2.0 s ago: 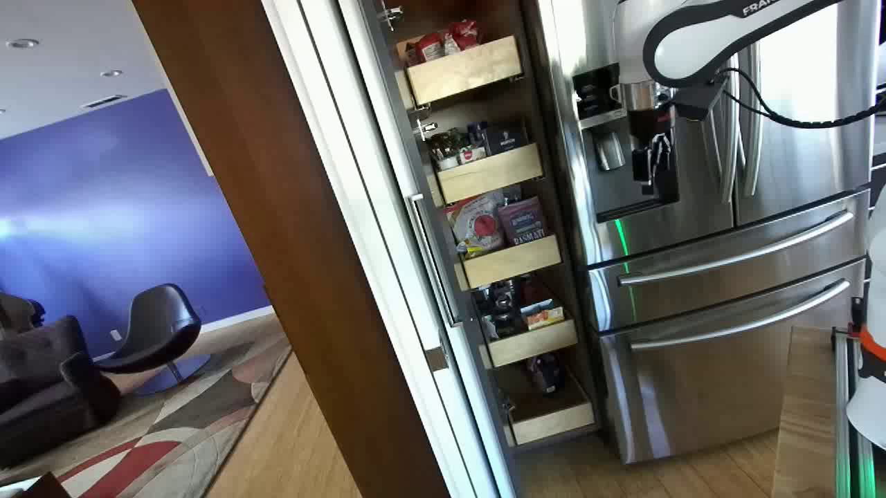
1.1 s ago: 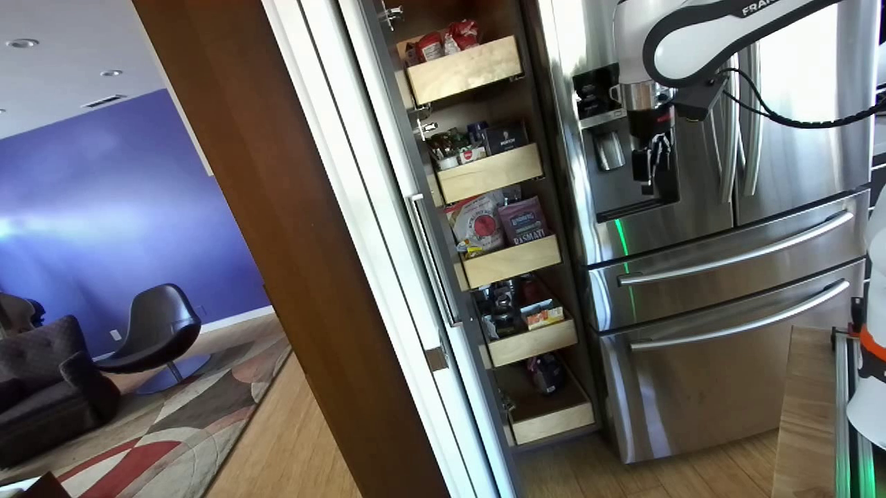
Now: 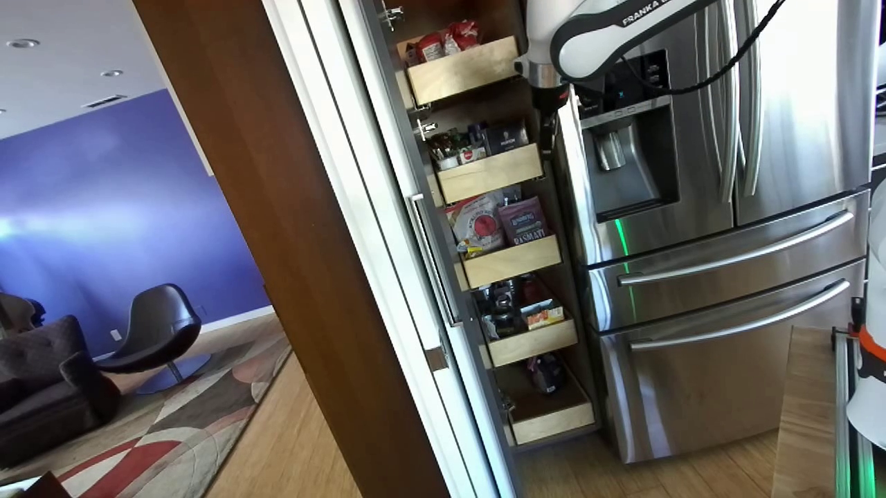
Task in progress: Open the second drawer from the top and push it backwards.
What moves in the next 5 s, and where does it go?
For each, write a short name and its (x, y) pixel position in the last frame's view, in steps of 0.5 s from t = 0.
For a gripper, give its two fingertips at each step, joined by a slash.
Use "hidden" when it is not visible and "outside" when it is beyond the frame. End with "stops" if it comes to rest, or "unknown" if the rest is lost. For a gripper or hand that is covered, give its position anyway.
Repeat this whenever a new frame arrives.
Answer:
gripper: (550, 136)/(547, 158) (526, 137)/(529, 160) (525, 135)/(528, 158) (510, 143)/(512, 166) (494, 149)/(498, 171) (482, 152)/(490, 174) (479, 158)/(487, 179) (476, 160)/(484, 180) (477, 165)/(485, 184) (481, 161)/(489, 178) (481, 162)/(490, 177)

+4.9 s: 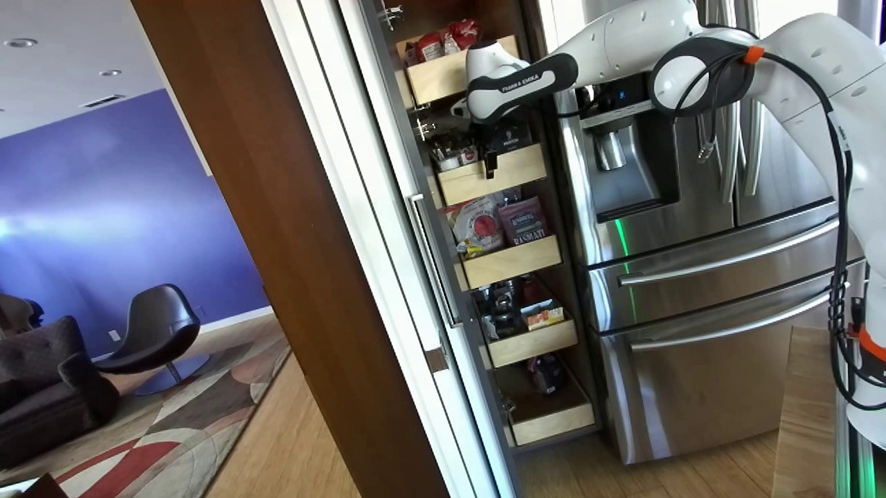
light wooden drawer with seasonings: (489, 172) (491, 173) (500, 177) (511, 182) (519, 184) (525, 187) stops
gripper: (481, 162)/(490, 177) (480, 164)/(488, 179) (480, 187)/(491, 194) (515, 184)/(524, 183) (524, 155)/(523, 156) (531, 113)/(525, 114) (543, 81)/(533, 82) (572, 64)/(559, 66) (571, 67)/(558, 67) (598, 49)/(583, 42) (596, 64)/(579, 54)

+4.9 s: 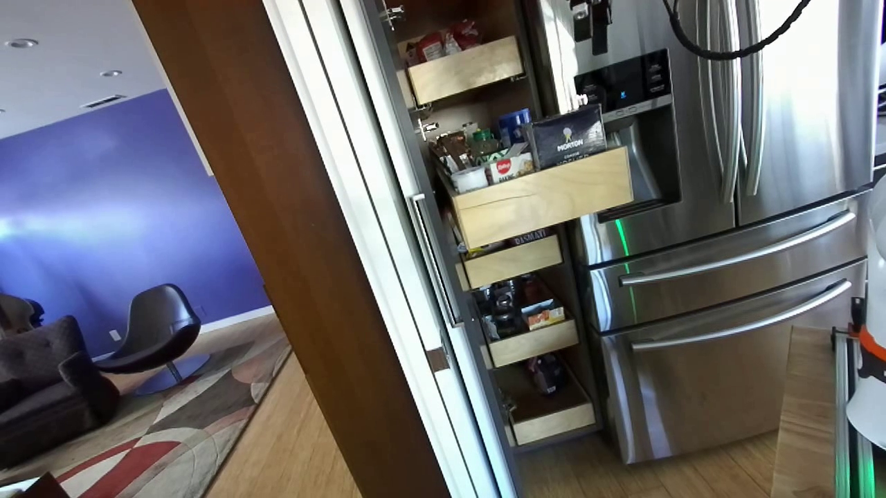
gripper: (599, 55)/(583, 43) (592, 125)/(572, 127) (594, 136)/(575, 142) (591, 152)/(574, 161) (571, 173)/(566, 176) (560, 179)/(560, 179) (553, 181)/(553, 182) (550, 180)/(549, 180) (553, 177)/(552, 177) (552, 177)/(552, 177) (581, 180)/(568, 187)

